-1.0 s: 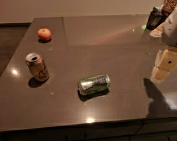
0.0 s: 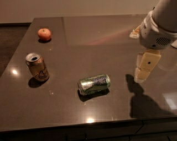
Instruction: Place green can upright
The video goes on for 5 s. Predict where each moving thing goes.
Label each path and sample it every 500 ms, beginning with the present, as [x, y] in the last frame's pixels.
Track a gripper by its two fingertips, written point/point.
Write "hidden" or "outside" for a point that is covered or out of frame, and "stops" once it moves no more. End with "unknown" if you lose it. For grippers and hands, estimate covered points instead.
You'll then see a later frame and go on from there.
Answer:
green can: [94, 85] [94, 85] [94, 85] [94, 85] [94, 85] [94, 84] [97, 78] [102, 69] [109, 56] [112, 52] [114, 49]
robot gripper: [139, 81]/[131, 36] [126, 85]/[116, 43] [118, 91]/[105, 50] [111, 97]/[97, 56] [105, 101]/[90, 61] [100, 92]/[92, 70] [103, 83]/[95, 67] [109, 74]/[100, 58] [115, 62]/[105, 48] [119, 56]/[108, 43] [121, 53]/[108, 40]

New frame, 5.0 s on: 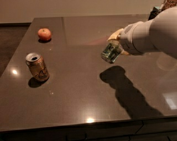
green can: [114, 49] [112, 46] [112, 45] [110, 44] [108, 44] [105, 47] [102, 48] [100, 50] [99, 52] [100, 55] [100, 58]
robot gripper: [121, 53]/[108, 40] [119, 51]/[107, 39] [118, 50]/[106, 39] [116, 48]/[105, 38] [113, 47]/[103, 37] [110, 45]/[100, 42] [108, 45]/[96, 47] [106, 45]/[93, 51] [106, 47]/[92, 56] [106, 50]/[93, 58] [107, 54]/[94, 61]

